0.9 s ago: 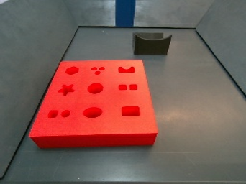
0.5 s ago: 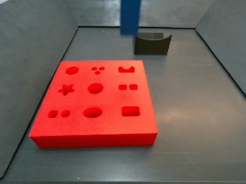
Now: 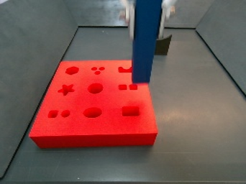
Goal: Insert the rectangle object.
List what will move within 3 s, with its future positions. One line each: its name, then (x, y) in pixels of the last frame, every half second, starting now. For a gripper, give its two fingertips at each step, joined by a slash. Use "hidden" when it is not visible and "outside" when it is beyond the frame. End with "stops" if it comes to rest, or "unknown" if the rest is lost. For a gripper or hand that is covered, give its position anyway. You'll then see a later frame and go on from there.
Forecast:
blue rectangular peg: (145, 36) (143, 59) (138, 67) (132, 75) (135, 84) (138, 92) (140, 98)
red shape-sorting board: (96, 99) (96, 99) (96, 99) (96, 99) (98, 100) (101, 99) (104, 98)
robot gripper: (131, 39)/(160, 38) (129, 61)/(158, 59) (124, 70)/(152, 69) (119, 80)/(146, 78) (122, 89)/(148, 88) (126, 95)/(150, 95) (128, 99)/(151, 99)

